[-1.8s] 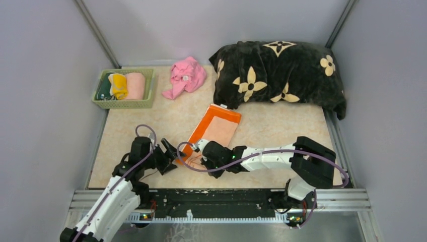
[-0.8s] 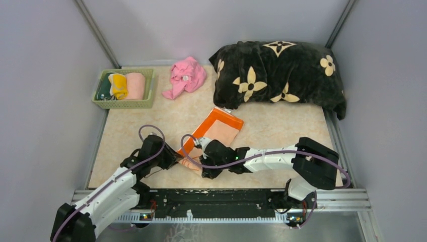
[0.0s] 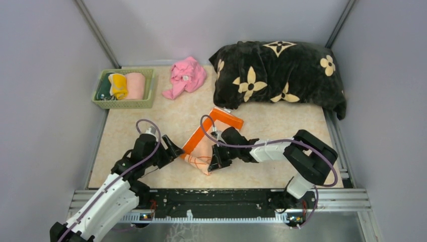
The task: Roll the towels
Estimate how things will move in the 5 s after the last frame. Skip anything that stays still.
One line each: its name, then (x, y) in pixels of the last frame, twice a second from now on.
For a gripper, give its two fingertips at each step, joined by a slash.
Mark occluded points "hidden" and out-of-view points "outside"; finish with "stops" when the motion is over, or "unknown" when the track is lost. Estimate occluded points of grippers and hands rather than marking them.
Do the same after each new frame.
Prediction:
robot's left gripper: (174, 159)/(184, 152) (179, 159)/(189, 152) (177, 155)/(187, 148) (179, 160)/(186, 154) (181, 157)/(188, 151) (184, 154)/(190, 148) (184, 152)/(191, 147) (184, 150)/(192, 144) (175, 155)/(185, 147) (182, 160)/(191, 152) (186, 156)/(193, 150)
robot's right gripper: (209, 169)/(210, 169) (210, 168)/(211, 168) (211, 167)/(211, 167) (211, 167)/(211, 167) (210, 161)/(215, 159) (201, 163)/(207, 156) (205, 165)/(210, 157) (206, 162)/(207, 160) (200, 168)/(201, 167) (205, 168)/(205, 168) (204, 166)/(208, 165)

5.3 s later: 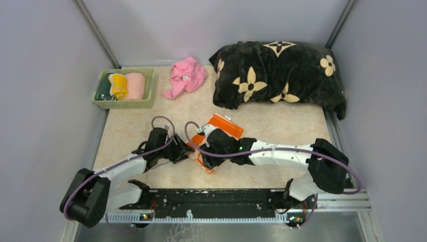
orange and peach towel: (213, 142) (213, 142) (212, 142) (205, 149) (206, 150) (207, 149) (207, 148) (205, 148) (202, 149) (200, 153) (201, 153)
robot's left gripper: (187, 156)/(193, 150) (187, 156)/(193, 150) (186, 156)/(194, 148) (179, 159)/(188, 151) (180, 163)/(190, 154) (186, 159)/(192, 153) (185, 159)/(192, 153) (184, 158)/(193, 151) (176, 158)/(186, 150) (178, 159)/(188, 152) (182, 158)/(190, 151)
robot's right gripper: (204, 164)/(211, 158) (202, 168)/(208, 160) (207, 163)/(208, 160) (197, 172)/(198, 171) (201, 169)/(201, 169) (203, 164)/(208, 161) (197, 170)/(203, 160) (202, 168)/(206, 160) (198, 167)/(200, 164) (198, 167)/(200, 167) (203, 160)/(209, 156)

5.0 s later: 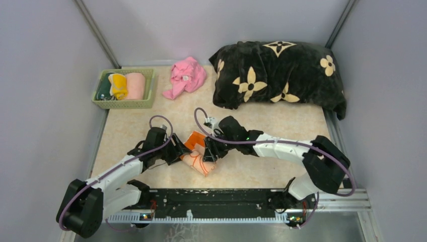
orange and peach towel: (202, 153) (202, 153) (201, 153) (196, 155) (195, 157) (195, 157) (196, 155) (195, 151) (189, 152) stops
robot's left gripper: (182, 158)/(190, 151) (182, 158)/(191, 151) (181, 158)/(191, 150) (175, 157)/(186, 148) (176, 161)/(186, 152) (179, 159)/(187, 151) (179, 158)/(188, 150) (181, 150)/(192, 142) (172, 150)/(183, 140) (181, 157)/(189, 147) (184, 157)/(192, 148)
robot's right gripper: (203, 160)/(209, 154) (196, 173)/(202, 161) (200, 167)/(204, 158) (198, 162)/(199, 160) (197, 166)/(198, 166) (199, 162)/(207, 154) (199, 173)/(204, 159) (201, 165)/(203, 158) (194, 163)/(198, 158) (191, 166)/(194, 164) (190, 166)/(193, 166)

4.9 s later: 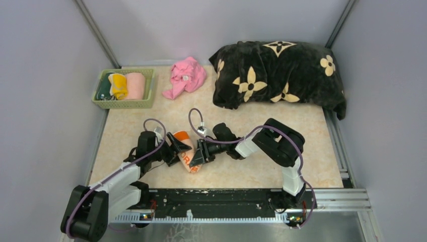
orange and peach towel: (187, 152) (189, 151) (178, 132) (157, 83) (144, 78) (141, 81) (144, 84) stops
robot's left gripper: (184, 157)/(191, 148) (188, 156)/(193, 149) (178, 134)/(182, 130) (154, 85)/(160, 82) (143, 79)/(147, 78) (139, 84)/(144, 83) (143, 87)/(149, 87) (144, 89)/(150, 89) (140, 89)/(152, 88) (136, 86)/(151, 84) (136, 87)/(154, 84)
robot's right gripper: (190, 166)/(193, 166) (190, 166)/(193, 166) (192, 158)/(199, 155) (207, 155)/(219, 146) (214, 161)/(226, 150) (215, 163)/(227, 152) (216, 163)/(228, 153) (217, 164)/(229, 154) (216, 163)/(228, 152) (218, 159)/(231, 148) (229, 131)/(246, 124)

